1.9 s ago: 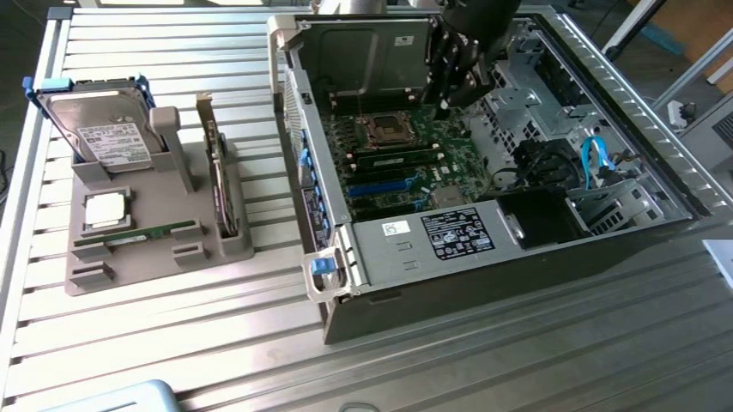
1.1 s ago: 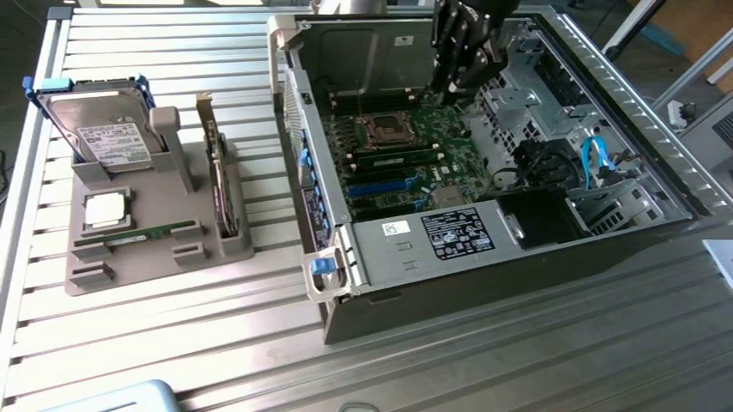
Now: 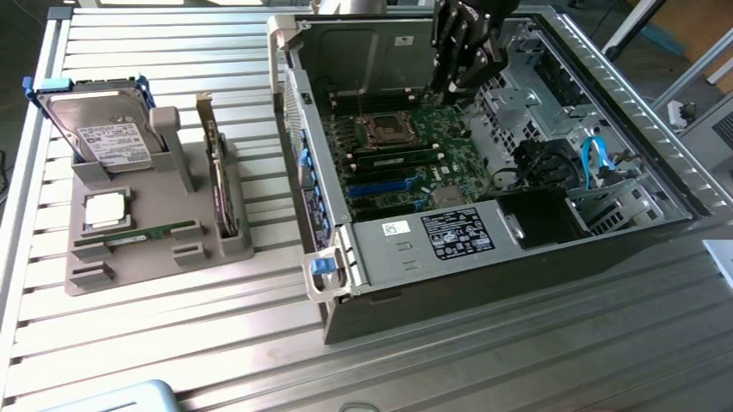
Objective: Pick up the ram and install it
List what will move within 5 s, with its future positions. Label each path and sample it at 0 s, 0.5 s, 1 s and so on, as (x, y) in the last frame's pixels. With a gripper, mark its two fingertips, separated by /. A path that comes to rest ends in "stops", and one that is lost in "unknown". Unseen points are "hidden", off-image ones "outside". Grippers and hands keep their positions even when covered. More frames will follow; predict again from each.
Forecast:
gripper: (440, 84)/(448, 99) (441, 86)/(447, 97) (443, 92)/(444, 92) (443, 92)/(444, 92) (443, 92)/(444, 92) (443, 92)/(443, 92) (443, 92)/(443, 92) (443, 92)/(443, 93) (443, 92)/(443, 93) (445, 92)/(446, 93) (453, 92)/(453, 92)

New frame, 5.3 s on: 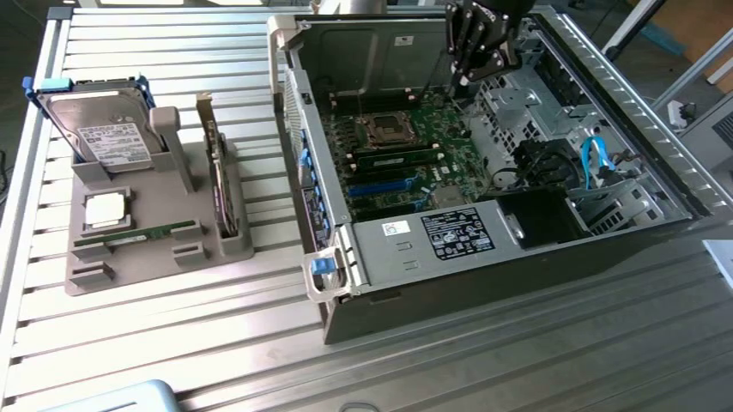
gripper: (458, 91)/(458, 92) (465, 91)/(465, 91) (463, 95)/(463, 95) (459, 103)/(459, 103) (455, 113)/(455, 113) (449, 124)/(450, 124) (445, 133)/(445, 133) (444, 136)/(444, 137) (442, 140)/(442, 140) (441, 142)/(441, 143) (440, 145)/(440, 145)

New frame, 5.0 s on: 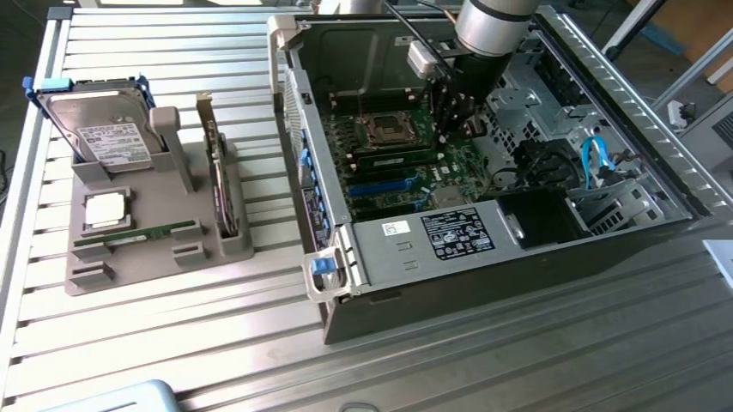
gripper: (440, 145)/(440, 145) (439, 146)/(439, 147) (439, 147)/(439, 147) (439, 148)/(439, 148) (438, 148)/(438, 149) (438, 149)/(438, 149) (438, 149)/(438, 149) (439, 147)/(439, 147) (440, 144)/(440, 144) (434, 145)/(434, 145) (415, 147)/(415, 147)

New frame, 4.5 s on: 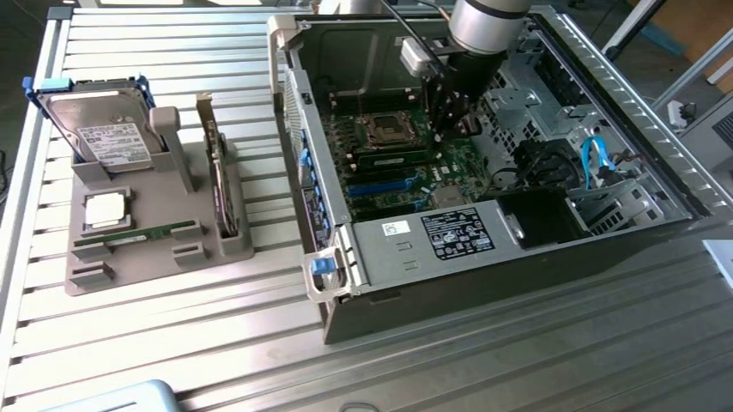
gripper: (434, 145)/(434, 145) (415, 147)/(415, 147) (404, 148)/(404, 148) (399, 149)/(399, 149) stops

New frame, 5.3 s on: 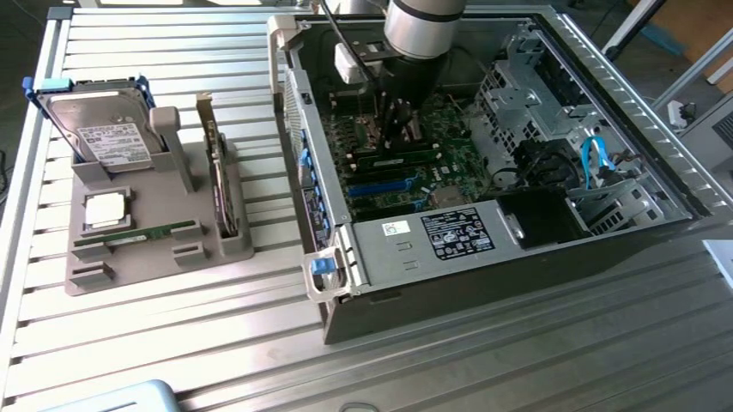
gripper: (387, 151)/(387, 151) (374, 153)/(374, 153) (370, 153)/(371, 153) stops

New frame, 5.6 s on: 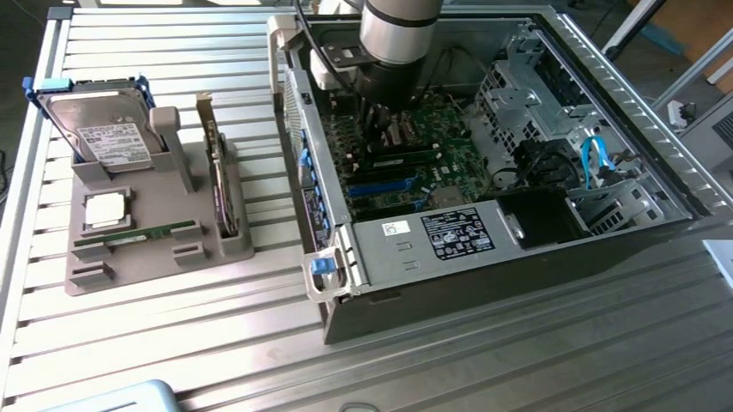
gripper: (371, 155)/(371, 155) (371, 151)/(372, 151) (373, 146)/(373, 147) (374, 142)/(374, 142) (376, 135)/(376, 135) (378, 123)/(378, 124) (381, 111)/(381, 112) (383, 103)/(383, 103) (389, 102)/(389, 103) (407, 101)/(407, 101) (425, 99)/(425, 99)

